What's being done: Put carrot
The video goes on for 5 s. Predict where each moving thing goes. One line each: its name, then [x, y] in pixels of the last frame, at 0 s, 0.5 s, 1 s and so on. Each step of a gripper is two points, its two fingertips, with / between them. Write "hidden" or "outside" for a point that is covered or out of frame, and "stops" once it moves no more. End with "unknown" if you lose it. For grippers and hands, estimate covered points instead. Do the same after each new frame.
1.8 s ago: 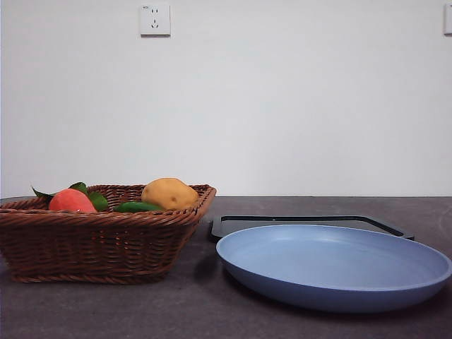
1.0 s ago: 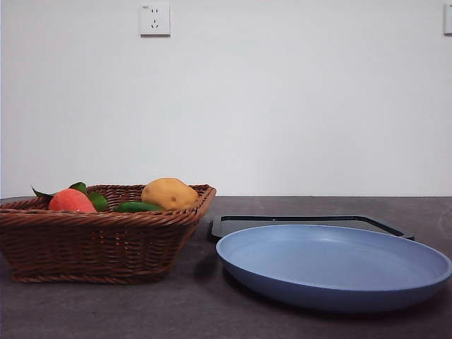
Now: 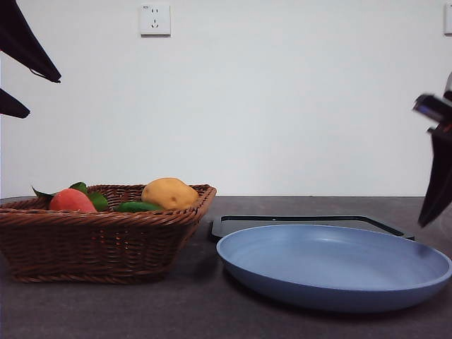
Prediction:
toy carrot with green leaves: [73, 203] [73, 203] [73, 203] [76, 203] [97, 202] [160, 142] [257, 82] [326, 148] [334, 191] [317, 205] [297, 199]
blue plate: [334, 267] [335, 245] [337, 216] [342, 185] [342, 185] [342, 185] [342, 185] [342, 190] [343, 213] [320, 222] [295, 211]
left gripper: [60, 79]/[29, 114] [70, 81]/[32, 120] [85, 109]/[39, 147] [111, 197]/[58, 215] [125, 215]/[82, 222] [163, 148]/[145, 162] [258, 86]/[240, 105] [325, 163]/[290, 171] [310, 130]/[273, 149] [251, 30]/[216, 59] [212, 1]/[183, 23]
right gripper: [421, 226]/[451, 244] [423, 223]/[442, 239] [426, 210]/[435, 224] [432, 177]/[441, 192] [433, 176]/[442, 191] [432, 176]/[441, 191] [432, 176]/[441, 191] [434, 179]/[442, 194] [436, 197]/[444, 212] [399, 209]/[406, 218] [350, 195]/[362, 201]

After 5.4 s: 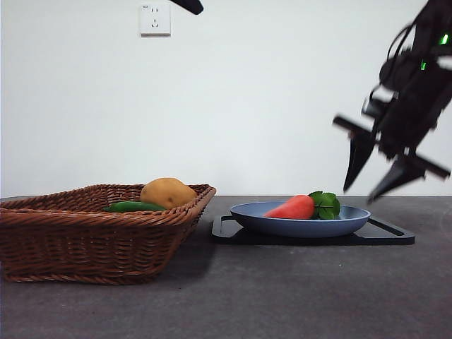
right gripper: [345, 191]/[369, 202] [389, 64]/[393, 66] outside outside outside outside outside outside outside outside outside

